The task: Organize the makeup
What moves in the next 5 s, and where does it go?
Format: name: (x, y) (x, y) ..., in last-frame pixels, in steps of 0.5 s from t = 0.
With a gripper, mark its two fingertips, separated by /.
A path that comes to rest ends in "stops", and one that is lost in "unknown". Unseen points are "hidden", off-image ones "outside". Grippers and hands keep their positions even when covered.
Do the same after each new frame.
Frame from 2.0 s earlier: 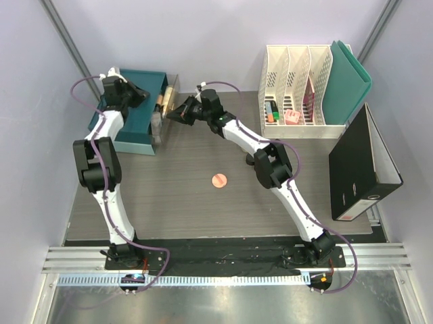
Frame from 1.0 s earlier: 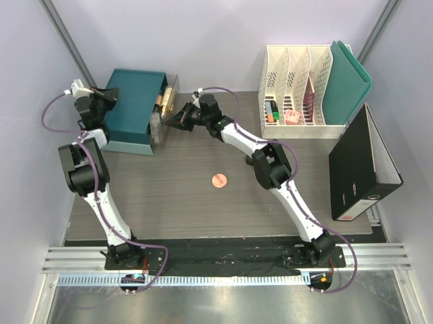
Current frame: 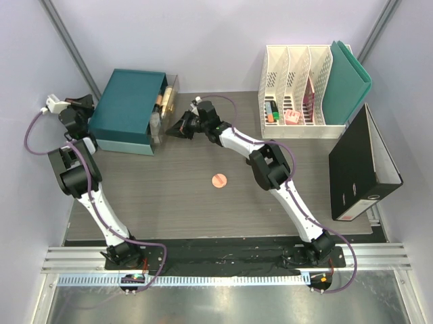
teal drawer cabinet: (130, 111) (130, 111) (130, 111) (130, 111) (130, 111) (130, 111) (131, 111) (139, 110) (144, 109) stops
clear lower drawer with gold knob: (141, 119) (141, 119) (141, 119) (141, 119) (141, 119) (141, 119) (142, 119) (149, 118) (154, 117) stops
robot's left gripper: (88, 94)/(88, 94) (98, 88)/(98, 88) (128, 85)/(128, 85) (117, 86)/(117, 86) (96, 87)/(96, 87) (92, 96)/(92, 96) (98, 93)/(98, 93) (116, 88)/(116, 88) (134, 87)/(134, 87) (146, 90)/(146, 90) (171, 94)/(171, 94)
robot's right gripper: (166, 134)/(166, 134) (166, 127)/(166, 127) (166, 124)/(166, 124) (167, 130)/(167, 130) (166, 130)/(166, 130) (166, 131)/(166, 131) (167, 128)/(167, 128) (169, 121)/(169, 121) (168, 120)/(168, 120) (176, 128)/(178, 131) (180, 120)/(183, 124)

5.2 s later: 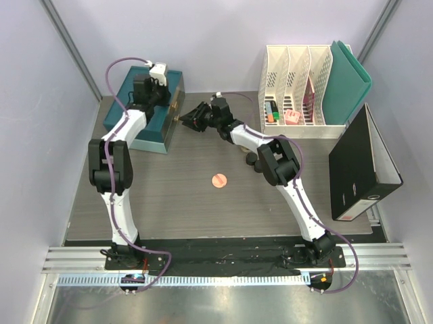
teal drawer cabinet: (144, 109) (144, 109) (144, 109) (147, 111) (148, 111) (149, 113) stops
clear lower drawer with gold knob: (154, 117) (154, 117) (154, 118) (157, 119) (158, 120) (158, 122) (159, 124) (159, 124) (161, 124) (177, 128) (188, 130)
robot's left gripper: (172, 95)/(172, 95) (171, 99)/(171, 99) (170, 105)/(170, 105) (169, 119)/(169, 119) (165, 131)/(165, 131) (163, 136)/(163, 136) (160, 134)/(160, 134) stops
robot's right gripper: (181, 119)/(184, 123) (182, 117)/(186, 125) (182, 118)/(187, 127) (184, 122)/(188, 131) (181, 117)/(186, 126) (182, 117)/(186, 126) (182, 120)/(186, 129) (182, 122)/(187, 129) (185, 123)/(187, 124) (197, 124)/(198, 125) (211, 128)/(213, 129)

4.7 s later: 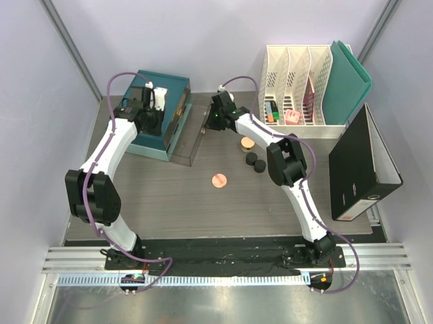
jar with peach-gold lid: (248, 144) (248, 144) (248, 144) (248, 144) (248, 144) (248, 144) (237, 117) hidden (193, 126) (194, 129) (195, 133)
robot's left gripper: (161, 133)/(161, 133) (160, 131)/(160, 131) (156, 124)/(156, 124) (156, 118)/(156, 118) (144, 115)/(166, 118) stops
robot's right gripper: (207, 127)/(209, 127) (209, 126)/(216, 128) (223, 114)/(236, 114) (236, 143)/(255, 141) (239, 148)/(258, 146) (242, 145)/(255, 145) (235, 131)/(247, 131) (205, 96)/(218, 97) (190, 123)/(202, 123) (187, 127)/(199, 126) (189, 125)/(205, 124)

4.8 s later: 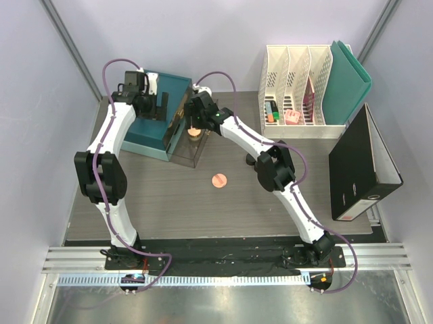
small black jar: (251, 159) (251, 159) (251, 159) (250, 156) (238, 146) (210, 128) (193, 141) (192, 148) (194, 153) stops
robot's right gripper: (186, 125)/(201, 123) (216, 124)/(235, 122) (241, 154)/(260, 154) (246, 159)/(256, 159) (238, 141)/(248, 141) (203, 130)/(214, 128) (189, 142)/(199, 140) (186, 145)/(198, 143) (212, 135)/(226, 133) (247, 161)/(262, 160) (249, 163)/(264, 163)

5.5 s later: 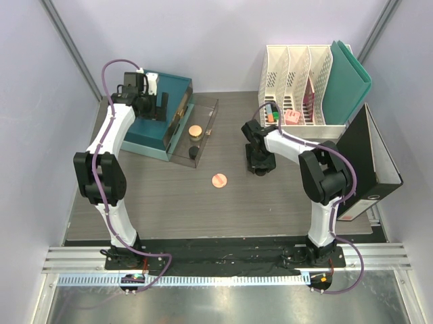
small black jar: (260, 169) (250, 154) (233, 131) (211, 117) (193, 131) (191, 140) (187, 145) stops
round peach powder puff: (219, 180) (219, 180) (219, 180) (219, 180) (219, 180) (219, 180) (219, 180) (219, 180) (219, 181) (219, 176) (203, 150)
robot's right gripper: (255, 172)/(268, 171) (251, 166)/(262, 165) (228, 124)/(238, 124) (206, 118)/(216, 117) (190, 135)/(199, 133) (189, 140)/(200, 138) (192, 139)/(204, 137) (216, 158)/(227, 155) (220, 182)/(229, 179) (225, 177)/(225, 177) (207, 150)/(207, 150)

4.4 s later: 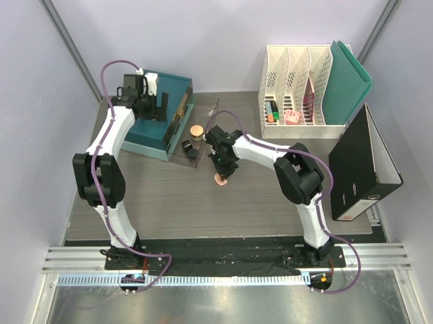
clear lower drawer with gold knob: (191, 131) (191, 131) (191, 131) (191, 131) (191, 131) (191, 131) (190, 131) (186, 130) (171, 126) (162, 124) (161, 124)
jar with peach-gold lid: (197, 132) (197, 132) (197, 132) hidden (197, 132) (197, 132) (196, 132) (192, 132) (180, 129) hidden hidden
small black jar: (192, 154) (192, 154) (192, 154) (192, 154) (192, 154) (192, 154) (191, 154) (187, 152) (173, 149) hidden hidden
small black jar: (187, 145) (187, 145) (187, 145) (187, 145) (187, 145) (187, 145) (186, 145) (182, 144) (170, 141) hidden hidden
round peach powder puff: (221, 179) (205, 153) (185, 135) (180, 149) (177, 154) (177, 154) (176, 154) (175, 153) hidden hidden hidden
robot's right gripper: (225, 178)/(225, 178) (210, 154)/(210, 154) (185, 130)/(185, 130) (184, 141)/(192, 140) (218, 118)/(218, 118) (220, 137)/(220, 137) (214, 141)/(214, 141) (202, 136)/(202, 136) (188, 133)/(188, 133) (179, 136)/(179, 136) (178, 142)/(178, 142)

